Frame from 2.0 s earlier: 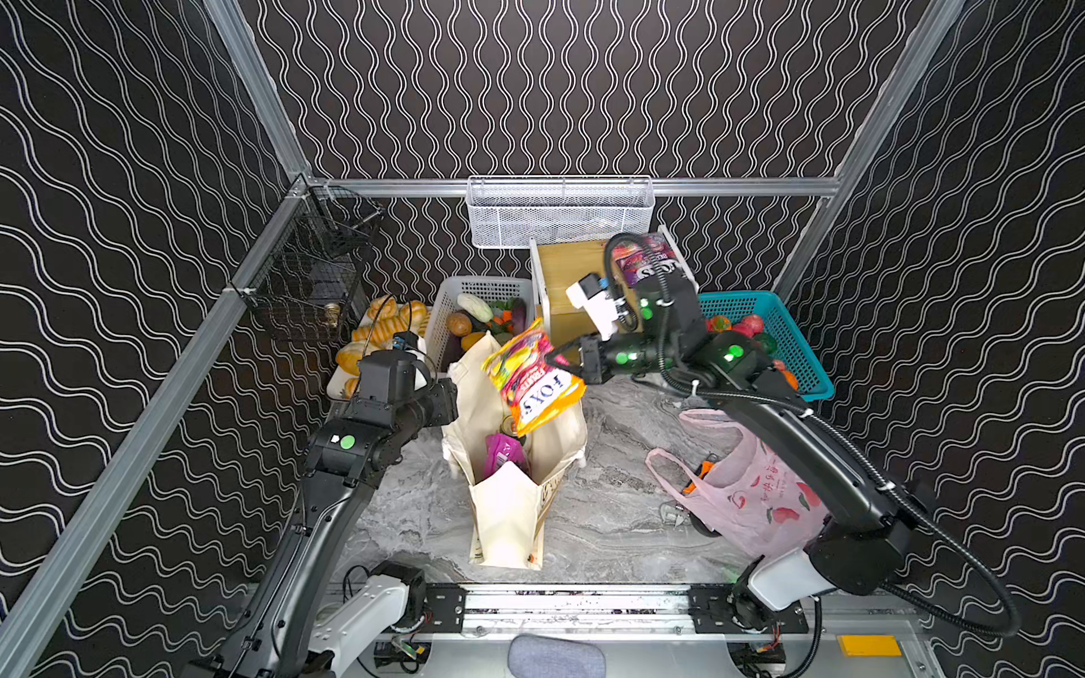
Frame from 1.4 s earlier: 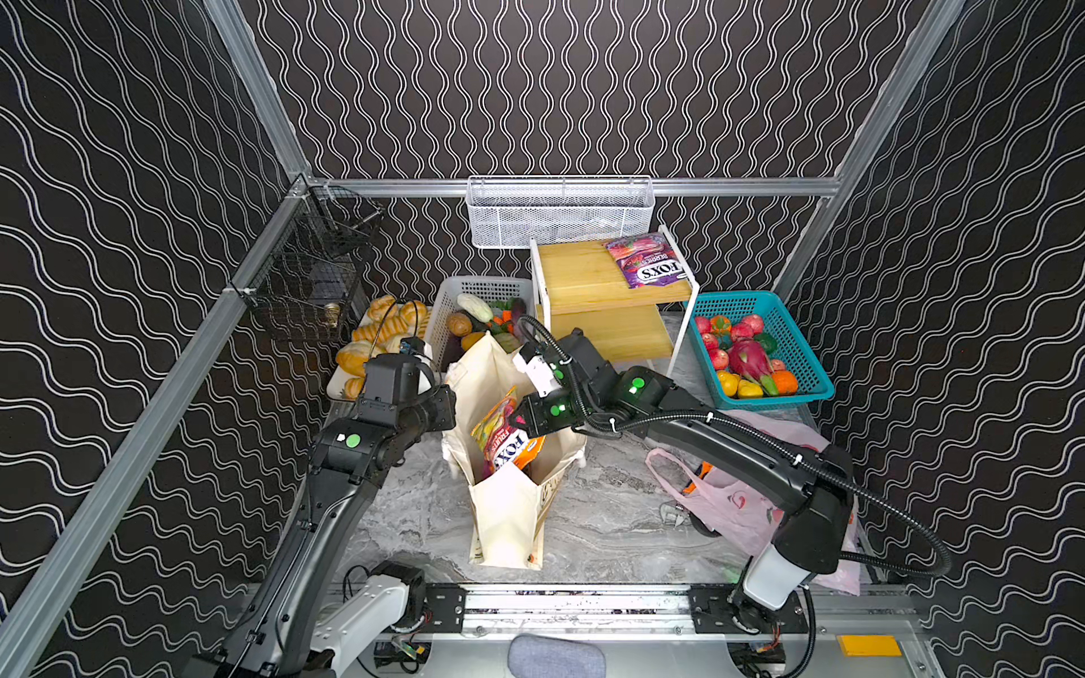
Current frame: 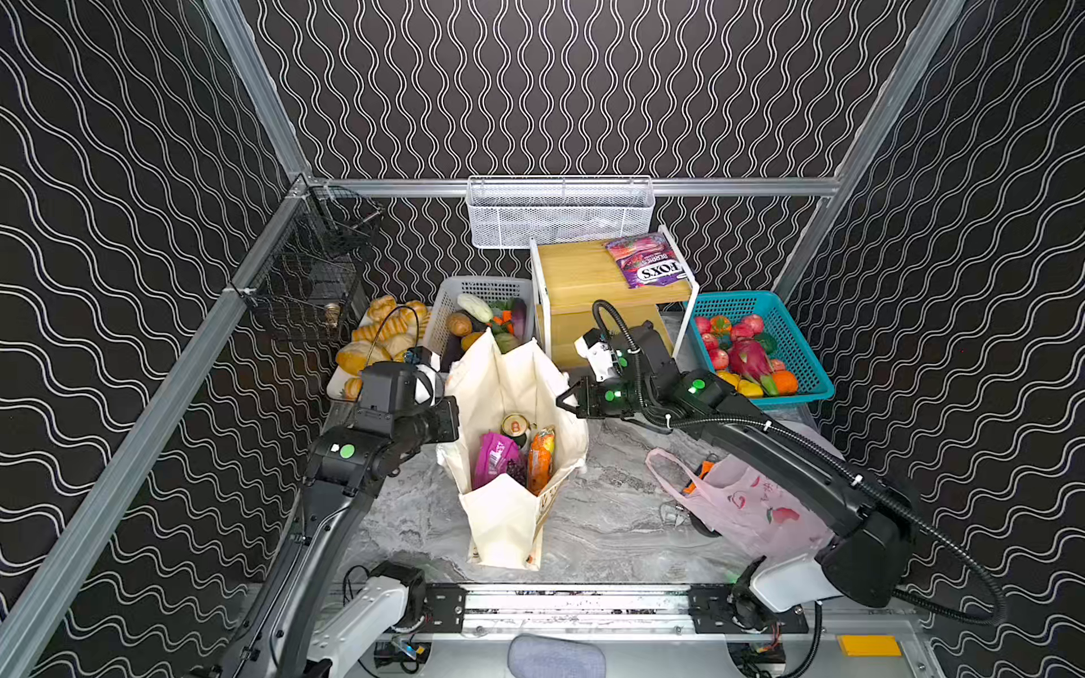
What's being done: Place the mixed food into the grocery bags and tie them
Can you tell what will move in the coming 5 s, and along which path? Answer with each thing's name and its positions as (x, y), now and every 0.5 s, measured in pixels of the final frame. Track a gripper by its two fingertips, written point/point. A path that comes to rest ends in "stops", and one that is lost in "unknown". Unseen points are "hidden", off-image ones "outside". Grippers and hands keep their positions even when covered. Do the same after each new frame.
orange candy packet: (541, 459) (510, 473) (481, 480) hidden hidden hidden hidden hidden hidden hidden hidden
cream tote bag: (510, 449) (473, 454) (426, 460) (378, 458) (352, 449) (339, 447) (335, 451) (329, 450) (321, 448) stops
magenta snack packet: (497, 461) (471, 478) (421, 475) (377, 471) (351, 465) (335, 464) (328, 466) (327, 466) hidden (324, 468) (324, 468)
green drink can: (515, 429) (481, 436) (435, 445) (390, 442) (366, 436) (358, 436) (359, 436) (359, 436) hidden (359, 436) (359, 436)
pink plastic bag: (775, 497) (775, 497) (775, 497) (775, 497) (775, 497) (775, 497) (775, 497) (775, 497) (775, 497) (774, 495) (767, 471)
robot's left gripper: (456, 409)/(458, 408) (420, 417)/(421, 417) (371, 417)/(373, 416) (300, 416)/(301, 415) (280, 405)/(281, 405) (265, 400)/(279, 394) (211, 369)/(276, 343) (385, 288)/(414, 289) (553, 391)/(574, 405) (566, 423)/(597, 440) (557, 422)/(589, 440)
robot's right gripper: (556, 403)/(557, 403) (504, 418)/(504, 418) (438, 418)/(439, 419) (379, 415)/(379, 415) (360, 412)/(361, 412) (364, 406)/(371, 406) (417, 362)/(433, 358) (600, 387)/(615, 387) (729, 424)/(744, 440) (747, 461)/(761, 478) (770, 440)/(771, 441)

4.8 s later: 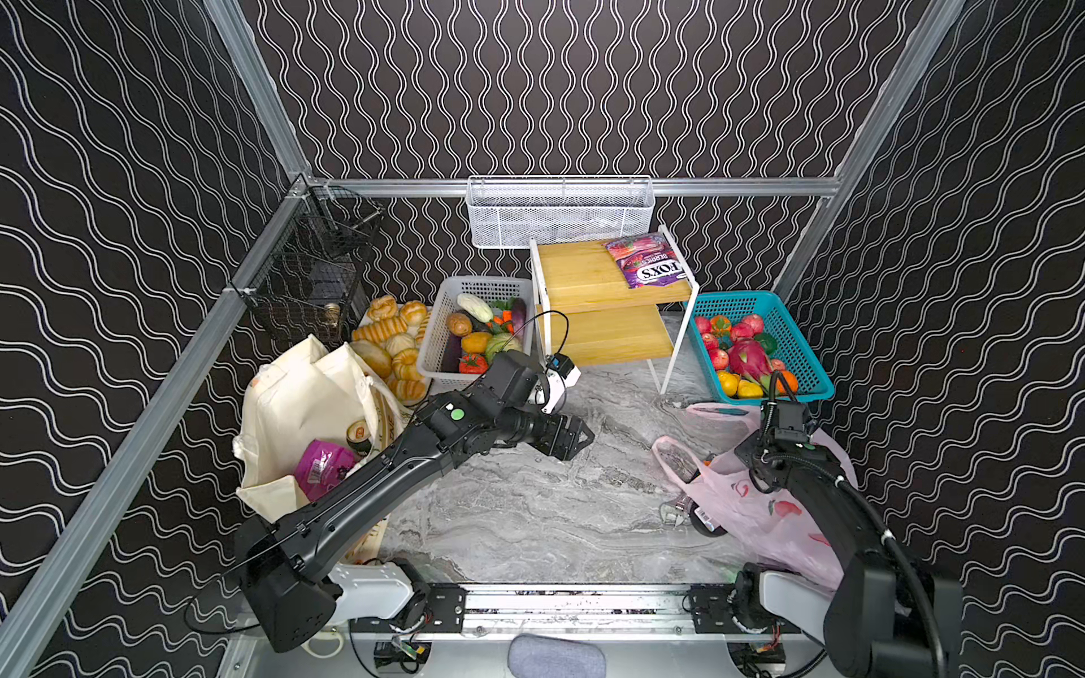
pink plastic bag: (773, 493) (758, 437) (651, 459) (623, 436) (612, 428) (601, 423) (588, 419) (583, 426) stops
pink dragon fruit: (751, 363) hidden (751, 363) (751, 363) (751, 363) (751, 363) hidden (751, 363) (745, 362) (729, 373) (727, 376)
yellow-orange round fruit: (727, 383) hidden hidden hidden hidden hidden hidden hidden (725, 383) (700, 388) (695, 386)
yellow lemon: (749, 390) hidden hidden hidden hidden hidden hidden hidden (748, 390) (723, 398) (715, 397)
teal fruit basket: (758, 347) (758, 347) (758, 347) (758, 347) (758, 347) (758, 347) (758, 348) (756, 349) (753, 350) (739, 356) (736, 359)
robot's left gripper: (561, 421)/(593, 439) (540, 411)/(577, 426) (520, 411)/(553, 414) (525, 429)/(551, 432) (541, 421)/(571, 424) (551, 421)/(552, 421) (547, 412)/(548, 412) (550, 412)/(550, 412) (549, 409)/(550, 409) stops
robot's right gripper: (757, 460)/(758, 461) (757, 401)/(758, 402) (649, 414)/(650, 415) (624, 399)/(624, 399) (617, 390)/(617, 390) (618, 383)/(618, 383) (634, 390)/(646, 395) (713, 361)/(739, 375) (739, 358)/(760, 376) (672, 373)/(687, 383) (724, 351)/(752, 369)

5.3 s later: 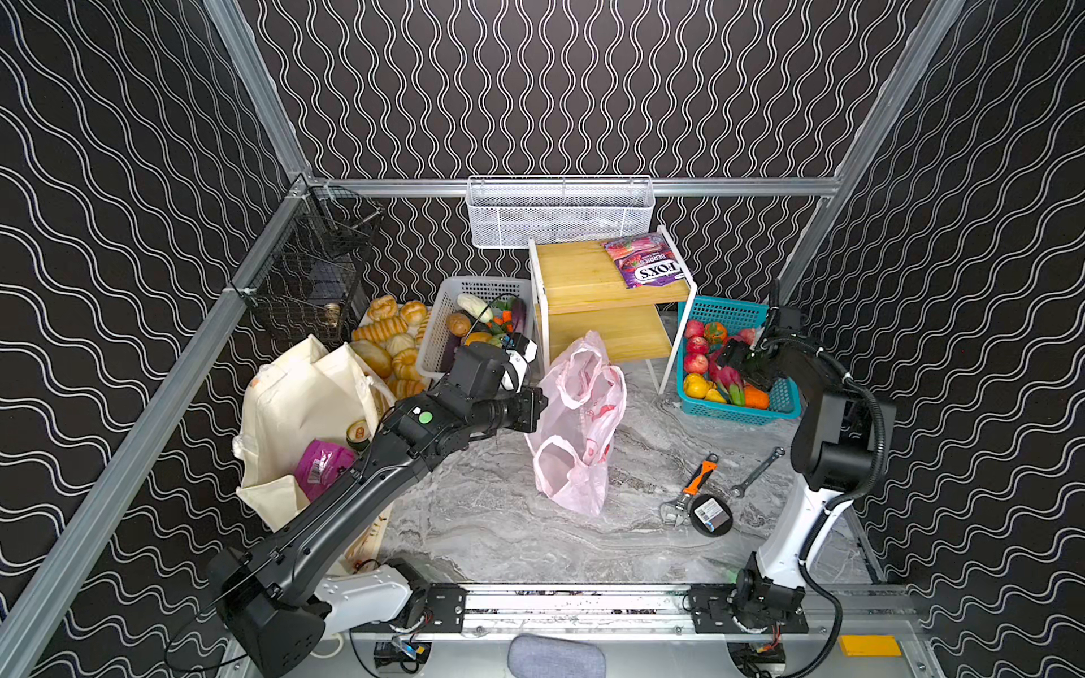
pink plastic bag: (578, 422) (577, 423) (575, 425) (570, 426) (564, 426) (565, 425) (575, 422) (581, 425) (575, 449) (567, 459) (564, 457)
pink dragon fruit: (727, 378) (730, 369) (736, 352) (703, 370) (653, 408) (609, 417) (596, 393) (583, 405) (575, 436) (568, 447) hidden
robot's right gripper: (717, 361)/(747, 379) (719, 367)/(734, 377) (729, 342)/(746, 355) (710, 356)/(722, 370) (641, 406)/(652, 412) (612, 420)/(616, 422) (579, 383)/(598, 391) (569, 370)/(599, 383) (577, 376)/(610, 385) (617, 398)/(655, 402) (643, 402)/(672, 416)

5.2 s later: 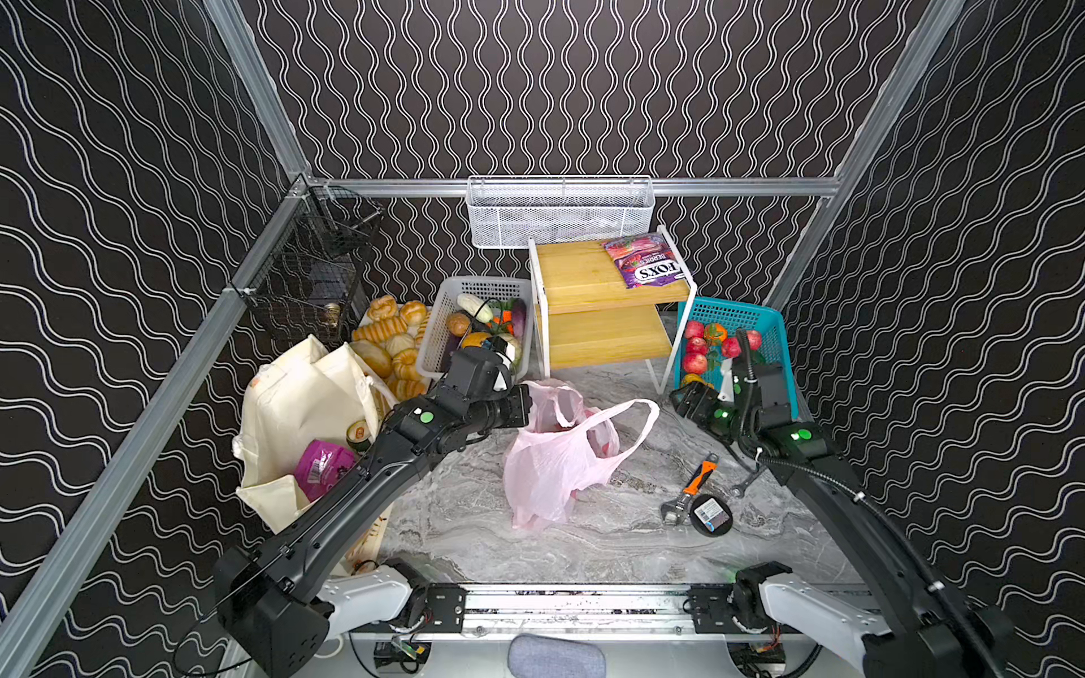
green avocado: hidden hidden (753, 359) (755, 359) (757, 358) (758, 355) (754, 347) (708, 362) (614, 412) (581, 434) hidden
yellow lemon: hidden (714, 398) (722, 400) (730, 400) (734, 400) (736, 400) (736, 400) (736, 400) (736, 400) hidden hidden
robot's right gripper: (672, 395)/(697, 413) (743, 372)/(763, 389) (743, 353)/(767, 372) (743, 363)/(759, 374) (747, 356)/(767, 369) (747, 360)/(763, 371) (749, 343)/(764, 354) (691, 359)/(703, 369) (598, 427)/(607, 429) (582, 460)/(591, 457) (572, 434)/(588, 422)

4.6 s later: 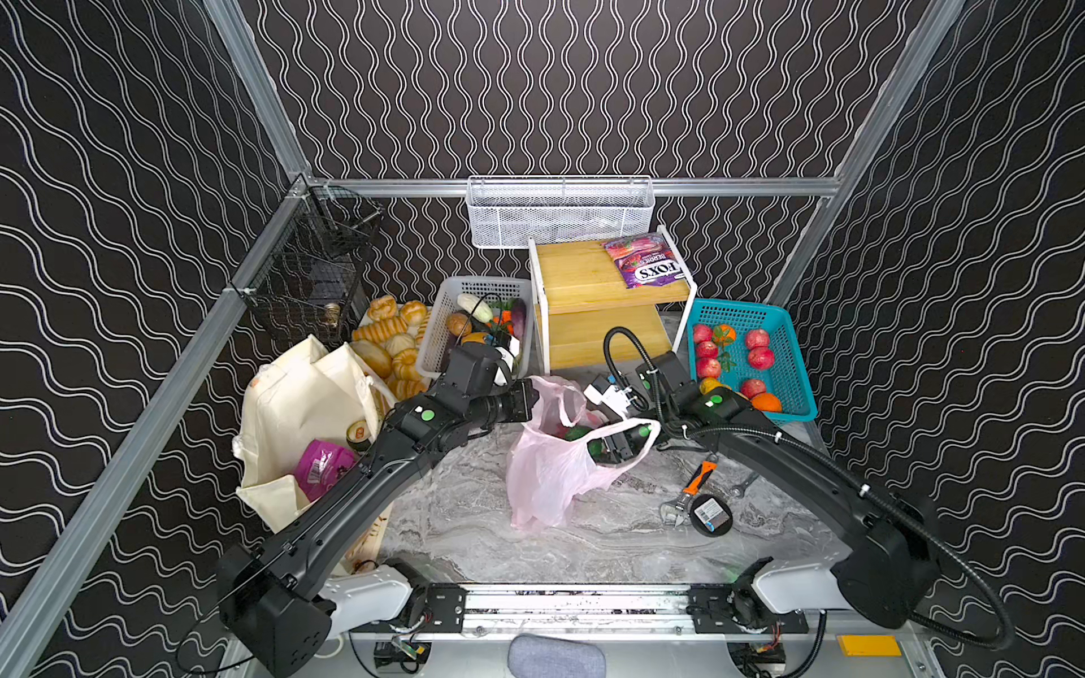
yellow-orange round fruit: (712, 392) hidden hidden (712, 392) (712, 392) (714, 389) (717, 384) (697, 390) (636, 424) (597, 461) (570, 432)
robot's right gripper: (577, 457)/(588, 453) (579, 430)/(597, 415) (629, 405)/(664, 379) (724, 360)/(749, 377) (712, 376)/(732, 395) (694, 386)/(718, 401) (702, 379)/(721, 390) (692, 364)/(712, 373) (620, 420)/(637, 419) (579, 463)/(591, 455) (554, 434)/(573, 421)

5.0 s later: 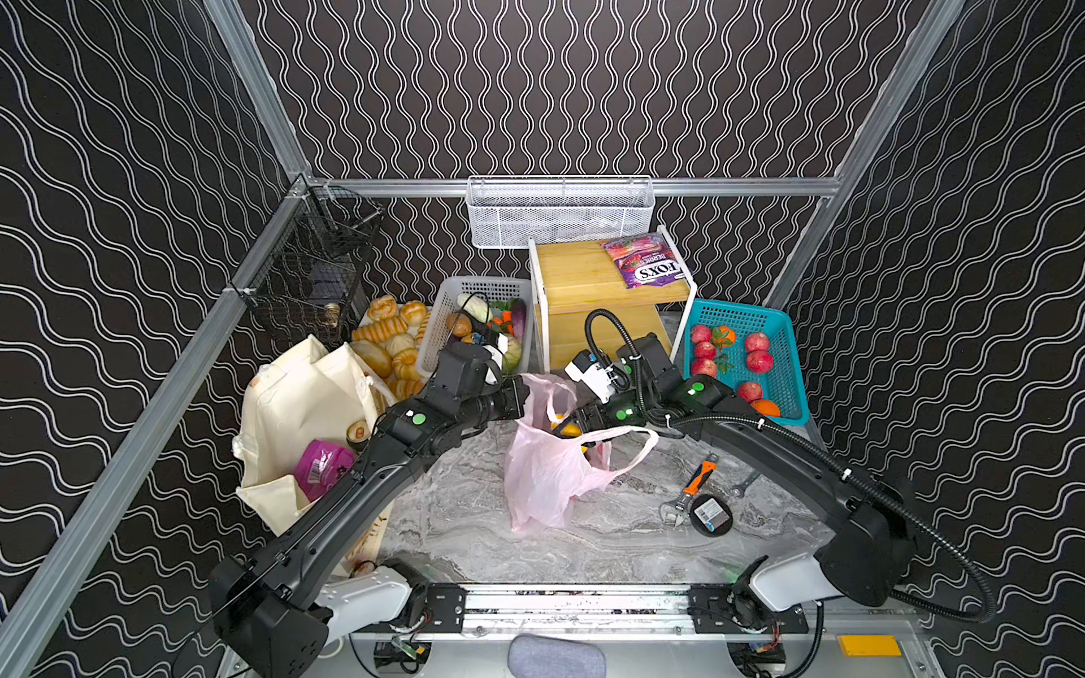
yellow lemon: hidden hidden hidden (736, 405) (736, 405) (729, 402) (729, 395) (724, 390) (649, 432) (611, 442) (590, 447)
robot's right gripper: (554, 434)/(573, 421) (586, 426)/(613, 398) (646, 390)/(681, 382) (725, 386)/(751, 407) (729, 384)/(753, 400) (717, 400)/(739, 412) (722, 384)/(738, 394) (713, 373)/(727, 384) (630, 416)/(642, 421) (575, 441)/(584, 439) (544, 423)/(557, 416)

